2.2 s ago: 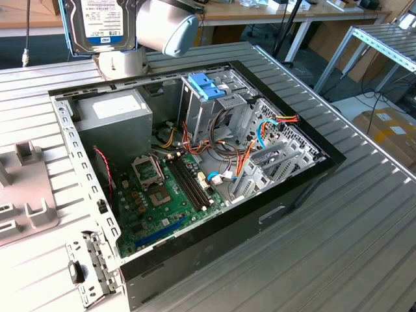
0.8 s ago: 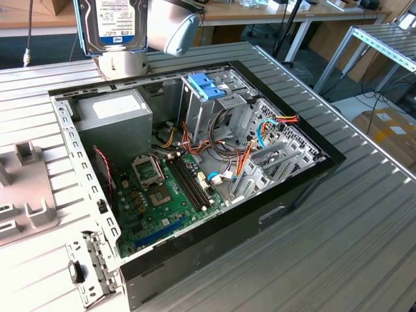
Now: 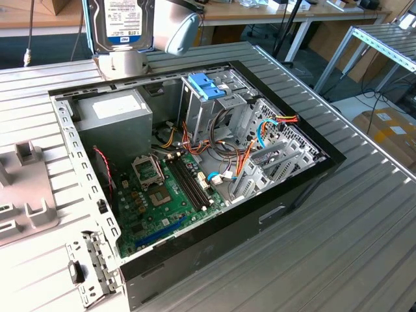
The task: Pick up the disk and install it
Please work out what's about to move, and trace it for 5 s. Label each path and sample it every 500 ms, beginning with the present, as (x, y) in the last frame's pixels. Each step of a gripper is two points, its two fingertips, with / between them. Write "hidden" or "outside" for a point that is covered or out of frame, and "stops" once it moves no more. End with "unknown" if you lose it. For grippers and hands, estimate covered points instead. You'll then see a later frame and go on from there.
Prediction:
hard disk in blue caddy: (120, 2) (124, 2) (128, 2) (131, 3) (133, 4) (136, 6) (141, 9) (148, 13) (151, 17) (154, 22) (157, 27)
gripper: outside outside outside outside outside outside outside outside/(132, 5) outside/(135, 8) (132, 4)/(139, 13) (136, 11)/(143, 21)

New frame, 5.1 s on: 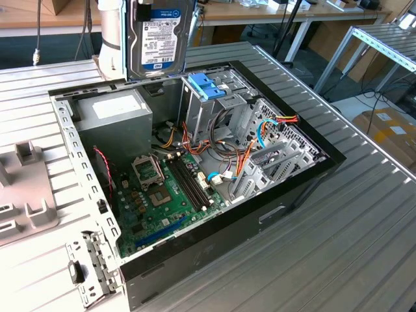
hard disk in blue caddy: (157, 29) (159, 34) (161, 39) (164, 44) (166, 48) (168, 52) (170, 56) (172, 60) (175, 64) (176, 66) (177, 68)
gripper: (136, 13)/(143, 22) (138, 17)/(145, 27) (140, 22)/(148, 32) (142, 27)/(150, 37) (144, 31)/(151, 42) (148, 39)/(155, 50) (151, 44)/(159, 55) (153, 47)/(161, 59) (155, 49)/(163, 61) (156, 51)/(164, 63) (157, 52)/(165, 64)

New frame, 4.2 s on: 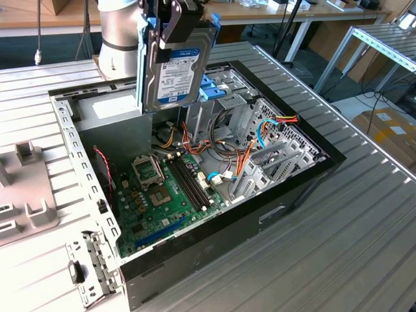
hard disk in blue caddy: (176, 66) (177, 67) (178, 68) (179, 70) (180, 71) (182, 72) (183, 73) (184, 74) (185, 75) (187, 75) (189, 76)
gripper: (155, 50)/(163, 62) (157, 51)/(165, 63) (158, 53)/(166, 65) (159, 54)/(167, 66) (160, 55)/(168, 68) (161, 57)/(169, 69) (162, 58)/(171, 70) (164, 59)/(172, 71) (165, 59)/(174, 72) (167, 60)/(175, 72) (170, 61)/(178, 73)

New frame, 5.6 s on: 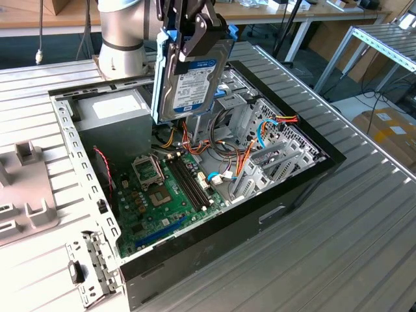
hard disk in blue caddy: (192, 77) (194, 77) (197, 78) (199, 79) (201, 79) (203, 80) (205, 81) (207, 82) (209, 84) (211, 86) (213, 87)
gripper: (173, 61)/(182, 73) (176, 62)/(184, 74) (178, 62)/(187, 75) (181, 63)/(190, 75) (183, 63)/(192, 76) (186, 64)/(195, 76) (189, 65)/(198, 77) (191, 67)/(200, 79) (194, 69)/(203, 81) (196, 71)/(205, 83) (198, 72)/(207, 84)

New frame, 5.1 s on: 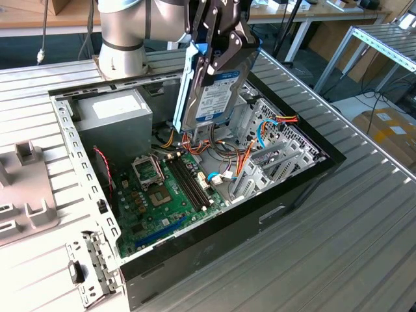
hard disk in blue caddy: (214, 88) (215, 89) (217, 90) (220, 91) (223, 91) (225, 91) (228, 92) (231, 92) (233, 92) (235, 93) (239, 95)
gripper: (198, 72)/(207, 84) (200, 73)/(209, 85) (202, 74)/(211, 87) (205, 76)/(214, 88) (208, 77)/(217, 89) (211, 77)/(221, 89) (215, 77)/(224, 89) (217, 77)/(227, 89) (220, 77)/(229, 89) (223, 78)/(233, 90) (227, 80)/(236, 92)

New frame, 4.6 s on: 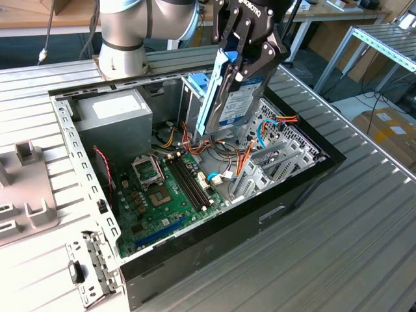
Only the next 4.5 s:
hard disk in blue caddy: (236, 93) (239, 95) (243, 98) (246, 102) (249, 105) (251, 107) (254, 110) (256, 112) (259, 114) (261, 116)
gripper: (224, 78)/(233, 90) (227, 80)/(237, 92) (231, 84)/(241, 96) (235, 87)/(245, 99) (238, 90)/(248, 102) (240, 92)/(250, 104) (243, 94)/(253, 107) (245, 97)/(256, 109) (248, 98)/(259, 111) (252, 100)/(263, 113)

